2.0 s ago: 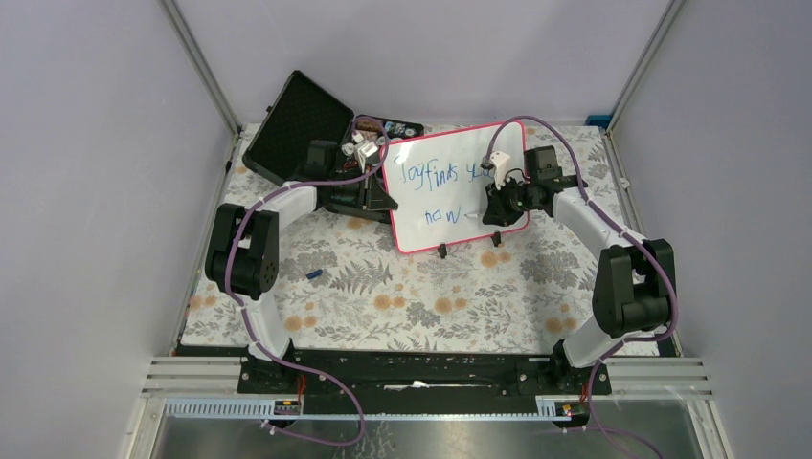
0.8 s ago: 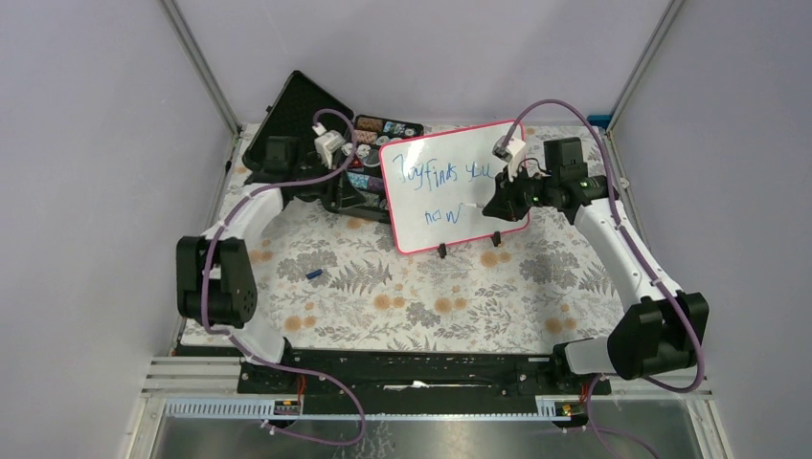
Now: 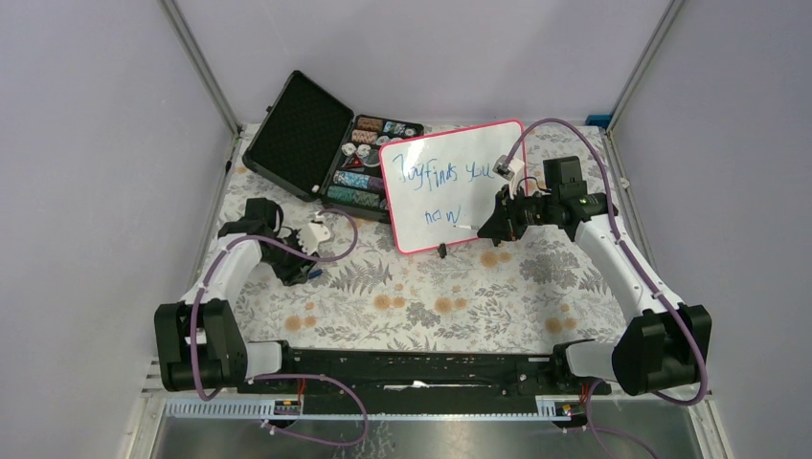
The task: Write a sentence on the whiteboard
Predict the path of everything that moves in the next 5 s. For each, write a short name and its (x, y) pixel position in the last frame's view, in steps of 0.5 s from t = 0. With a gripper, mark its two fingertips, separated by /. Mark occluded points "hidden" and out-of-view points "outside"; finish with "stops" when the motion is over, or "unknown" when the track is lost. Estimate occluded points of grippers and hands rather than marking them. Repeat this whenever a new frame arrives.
blue marker cap: (313, 274) (313, 274) (319, 272) (352, 272) (365, 281) hidden hidden hidden hidden hidden hidden
robot's left gripper: (301, 270)/(306, 280) (307, 273)/(311, 281) (316, 278)/(317, 280) (330, 280)/(330, 280) (337, 254)/(342, 272) (358, 279)/(360, 298) (356, 291)/(363, 307) (377, 281)/(383, 296) (379, 284)/(382, 294) (380, 287)/(380, 288) (382, 280)/(382, 280)

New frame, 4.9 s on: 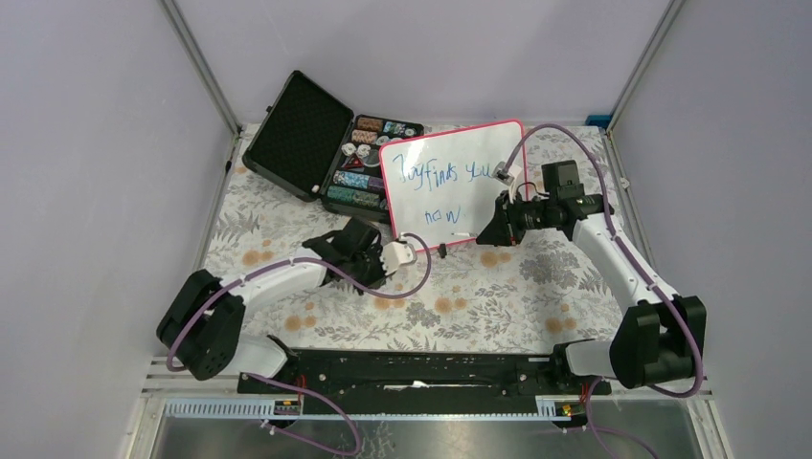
white marker pen: (476, 235) (463, 250) (455, 260) (452, 263) (450, 266) (450, 266) (450, 266) (450, 267) (448, 268) (444, 268) (438, 272)
blue marker cap: hidden hidden (404, 263) (409, 266) (413, 270) (415, 272) (416, 273) (417, 272) (419, 272) (422, 270) hidden
robot's left gripper: (379, 284)/(379, 285) (399, 252)/(399, 253) (404, 264)/(404, 265) (409, 269)/(409, 270) (412, 272)/(412, 273) (413, 274)/(413, 275) (414, 275)/(414, 276) (414, 275)/(414, 276) (417, 275)/(417, 276) (423, 273)/(423, 274) (419, 271)/(421, 280)
robot's right gripper: (477, 240)/(477, 239) (462, 259)/(463, 258) (457, 264)/(457, 263) (453, 268)/(453, 267) (452, 270)/(452, 269) (452, 270)/(452, 269) (451, 271)/(451, 270) (451, 271)/(451, 270) (449, 273)/(449, 272) (443, 272)/(443, 271) (436, 276)/(436, 275)

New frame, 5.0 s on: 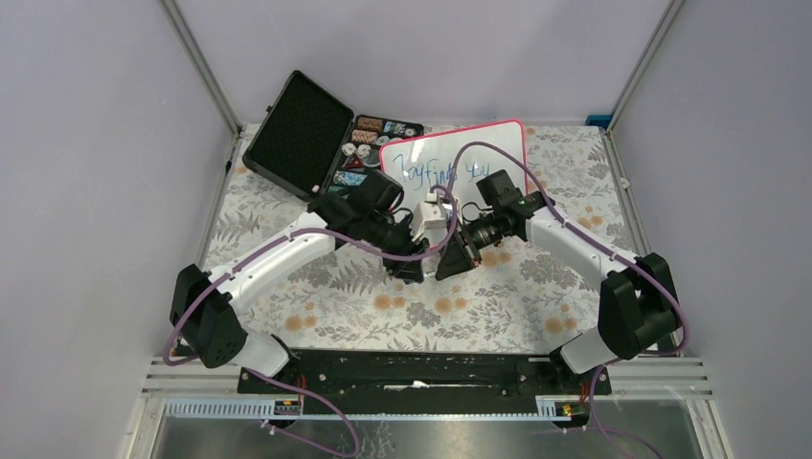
white marker pen: (438, 273) (444, 227) (443, 208) (440, 214) (437, 220) (435, 224) (435, 226) (435, 229) (437, 231) (440, 233) (440, 240)
blue marker cap: hidden (420, 228) (417, 207) (415, 213) (412, 220) (411, 225) (411, 228) (411, 231) (412, 234) (415, 237) (415, 242)
robot's left gripper: (420, 268)/(423, 278) (395, 201)/(401, 210) (404, 204)/(402, 206) (407, 211)/(405, 212) (412, 219)/(411, 220) (414, 222)/(414, 223) (416, 226)/(415, 226) (416, 231)/(415, 231) (415, 236)/(414, 237) (418, 239)/(418, 240) (415, 244)/(416, 245)
robot's right gripper: (436, 276)/(436, 275) (443, 232)/(443, 231) (441, 212)/(441, 212) (439, 217)/(438, 216) (434, 225)/(434, 225) (432, 228)/(432, 227) (432, 231)/(432, 231) (431, 235)/(430, 234) (428, 239)/(428, 239) (434, 226)/(430, 220) (440, 236)/(442, 221)

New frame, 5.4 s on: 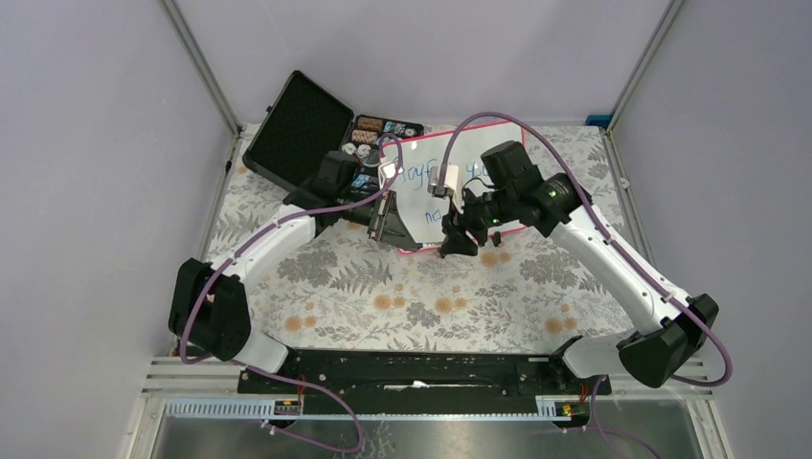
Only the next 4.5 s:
white marker pen: (439, 245) (438, 247) (438, 250) (444, 251) (481, 254) (531, 256) (560, 257) stops
blue marker cap: (415, 246) (415, 246) (417, 250) (422, 249) (461, 246) (517, 241) (550, 238) stops
robot's left gripper: (417, 247)/(418, 247) (419, 247)/(419, 247) (420, 250)/(420, 250) (419, 244)/(419, 243) (380, 203)/(392, 207) (348, 194)/(372, 200) (307, 194)/(335, 195) (287, 205)/(314, 202) (238, 181)/(267, 176) (225, 181)/(256, 177)
robot's right gripper: (440, 251)/(443, 233) (432, 257)/(433, 241) (433, 253)/(433, 244) (439, 254)/(439, 254) (489, 221)/(489, 221) (547, 246)/(547, 246) (554, 249)/(555, 249) (543, 250)/(561, 250) (556, 182)/(587, 181) (568, 168)/(598, 172)

